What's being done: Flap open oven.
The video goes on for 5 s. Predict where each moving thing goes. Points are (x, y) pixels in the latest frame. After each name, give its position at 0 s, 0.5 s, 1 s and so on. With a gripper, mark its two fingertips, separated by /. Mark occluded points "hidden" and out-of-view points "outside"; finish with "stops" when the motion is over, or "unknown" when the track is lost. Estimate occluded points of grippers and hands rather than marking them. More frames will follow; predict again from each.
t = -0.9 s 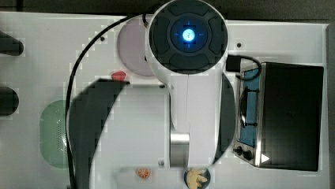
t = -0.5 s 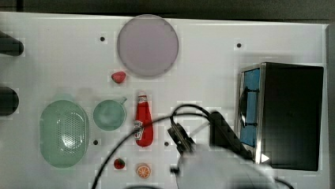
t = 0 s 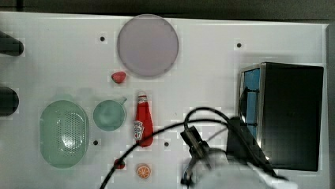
blue oven door with black handle: (250, 108) (250, 108) (250, 108) (250, 108) (250, 108) (249, 108) (242, 107) (234, 106) (227, 105) (222, 104) (221, 104)
gripper: (207, 162)/(193, 139) (203, 147)/(196, 137) (238, 120)/(229, 114) (269, 117)/(259, 115) (264, 116)/(255, 115) (259, 116)/(250, 116) (256, 113)/(248, 113) (239, 108)/(230, 109) (212, 106)/(205, 107) (202, 108)/(196, 109) (201, 105)/(194, 104)

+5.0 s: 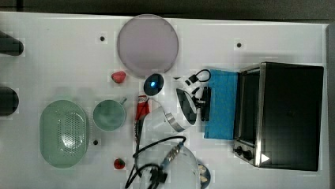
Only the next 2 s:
gripper: (201, 105)/(195, 105) (183, 85)/(175, 80) (202, 99)/(191, 89) (195, 97)/(187, 87) (184, 97)/(177, 88)

